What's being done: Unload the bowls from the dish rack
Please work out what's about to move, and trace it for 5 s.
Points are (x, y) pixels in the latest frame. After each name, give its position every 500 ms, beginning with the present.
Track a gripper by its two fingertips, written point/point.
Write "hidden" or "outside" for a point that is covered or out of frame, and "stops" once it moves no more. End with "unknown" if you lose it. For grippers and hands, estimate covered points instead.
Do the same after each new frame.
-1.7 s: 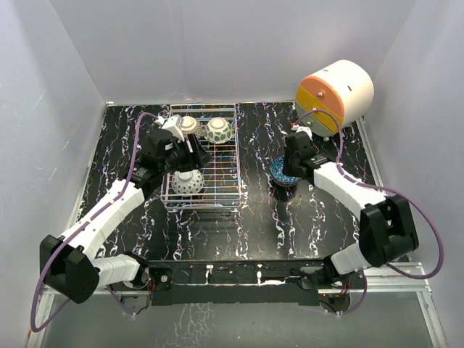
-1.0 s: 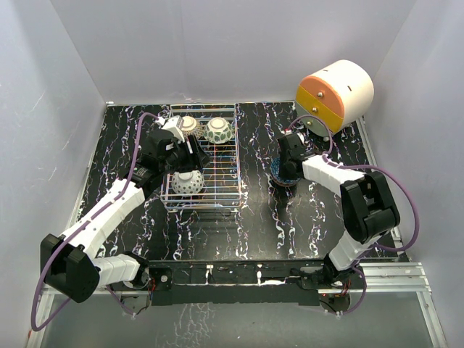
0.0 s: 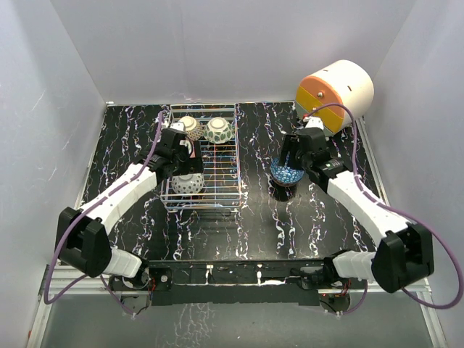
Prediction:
white dotted bowl with pink interior: (188, 182) (188, 182) (188, 182) (188, 182) (188, 182) (190, 182) (196, 172) (204, 163) (216, 155) (226, 154) (231, 147)
robot's left gripper: (178, 169)/(202, 166) (178, 172)/(199, 171) (179, 174)/(196, 173) (179, 172)/(195, 172) (183, 173)/(195, 173) (185, 172)/(195, 172) (190, 161)/(200, 160) (195, 155)/(205, 154) (205, 146)/(214, 144) (215, 147)/(222, 144) (217, 142)/(224, 139)
robot's right gripper: (280, 157)/(297, 159) (281, 150)/(299, 152) (282, 151)/(299, 153) (281, 151)/(299, 153) (281, 152)/(299, 154) (281, 152)/(299, 154) (274, 152)/(291, 154) (247, 145)/(257, 148) (244, 145)/(252, 148) (240, 147)/(246, 150) (239, 148)/(244, 151)

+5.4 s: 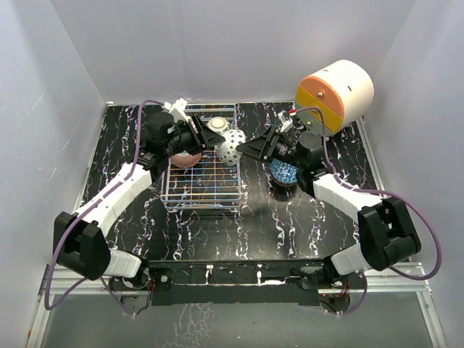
white dotted bowl with pink interior: (231, 147) (231, 148) (232, 148) (247, 148) (280, 146) (298, 163) (297, 167) stops
robot's left gripper: (218, 142)/(224, 139) (218, 142)/(224, 139) (219, 141)/(224, 138) (212, 143)/(221, 139) (205, 149)/(215, 145) (204, 151)/(215, 147) (204, 151)/(215, 147) (204, 152)/(214, 148) (205, 153)/(215, 149) (203, 154)/(214, 150) (199, 157)/(211, 153)
robot's right gripper: (237, 147)/(240, 150) (236, 147)/(237, 148) (236, 148)/(236, 148) (240, 144)/(241, 144) (274, 143)/(275, 143) (285, 158)/(286, 158) (282, 161)/(283, 161) (279, 162)/(280, 162) (278, 160)/(279, 160) (282, 163)/(283, 163) (279, 166)/(281, 166)

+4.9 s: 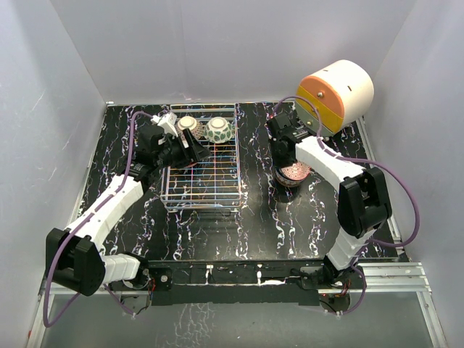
robot's left gripper: (200, 157)/(211, 153) (199, 159)/(210, 155) (199, 159)/(210, 155) (199, 161)/(210, 157) (199, 163)/(210, 159) (193, 161)/(206, 157) (180, 153)/(201, 147) (176, 139)/(199, 136) (176, 145)/(196, 143) (178, 144)/(192, 143) (181, 145)/(192, 144)
robot's right gripper: (280, 166)/(281, 166) (277, 165)/(284, 164) (282, 160)/(285, 159) (280, 173)/(282, 172) (278, 168)/(284, 168) (277, 169)/(284, 168) (278, 161)/(297, 160) (285, 158)/(305, 158) (286, 160)/(306, 161) stops

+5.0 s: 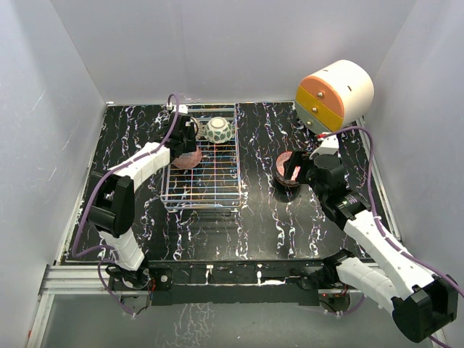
pink patterned bowl: (187, 156) (195, 154) (204, 147) (214, 151) (216, 146) (216, 142) (215, 141) (216, 141) (217, 142) (228, 145) (265, 146)
robot's left gripper: (181, 145)/(192, 144) (188, 142)/(198, 141) (195, 138)/(203, 135) (203, 143)/(209, 139) (204, 138)/(210, 134) (204, 135)/(209, 131) (204, 134)/(209, 130) (204, 133)/(209, 129) (204, 134)/(209, 130) (193, 132)/(202, 127) (192, 135)/(201, 129)
robot's right gripper: (286, 162)/(306, 163) (282, 163)/(302, 164) (258, 159)/(274, 159) (238, 154)/(249, 154) (223, 147)/(232, 147) (218, 144)/(226, 145) (217, 140)/(220, 141) (216, 141)/(217, 142) (217, 143)/(217, 143) (224, 147)/(225, 147) (260, 146)/(261, 146)

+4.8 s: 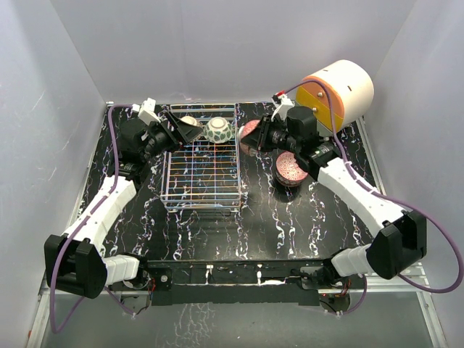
pink patterned bowl: (251, 138) (293, 162) (297, 165) (295, 165) (292, 165) stops
robot's left gripper: (192, 135)/(201, 129) (193, 138)/(202, 133) (193, 141)/(203, 136) (194, 142)/(204, 137) (195, 143)/(204, 138) (195, 143)/(205, 138) (195, 146)/(205, 140) (178, 135)/(197, 127) (175, 118)/(196, 114) (179, 116)/(199, 114) (182, 116)/(201, 117)
robot's right gripper: (243, 139)/(244, 139) (282, 160)/(283, 160) (286, 165)/(287, 165) (282, 166)/(283, 166) (280, 165)/(284, 164) (282, 155)/(285, 155) (280, 162)/(280, 162) (279, 161)/(280, 161) (277, 161)/(278, 161) (275, 158)/(283, 157) (274, 158)/(283, 157)

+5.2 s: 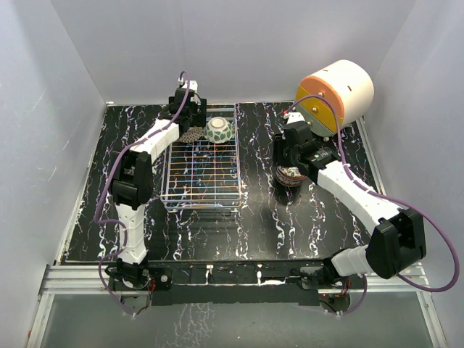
brown lattice-patterned bowl: (189, 129) (189, 129) (189, 129) (189, 129) (189, 129) (189, 129) (191, 130) (194, 130) (203, 131) (212, 133) (215, 131)
robot's left gripper: (182, 117)/(201, 118) (181, 117)/(200, 118) (176, 119)/(194, 118) (179, 120)/(193, 119) (179, 120)/(193, 119) (181, 120)/(192, 119) (183, 117)/(195, 116) (187, 119)/(198, 118) (192, 125)/(202, 121) (199, 127)/(206, 122) (203, 124)/(208, 119)
robot's right gripper: (274, 158)/(283, 157) (274, 160)/(283, 159) (272, 160)/(282, 159) (272, 159)/(281, 158) (272, 159)/(281, 158) (272, 160)/(281, 159) (272, 160)/(281, 160) (268, 160)/(277, 160) (249, 158)/(260, 158) (230, 139)/(237, 143) (224, 136)/(228, 141)

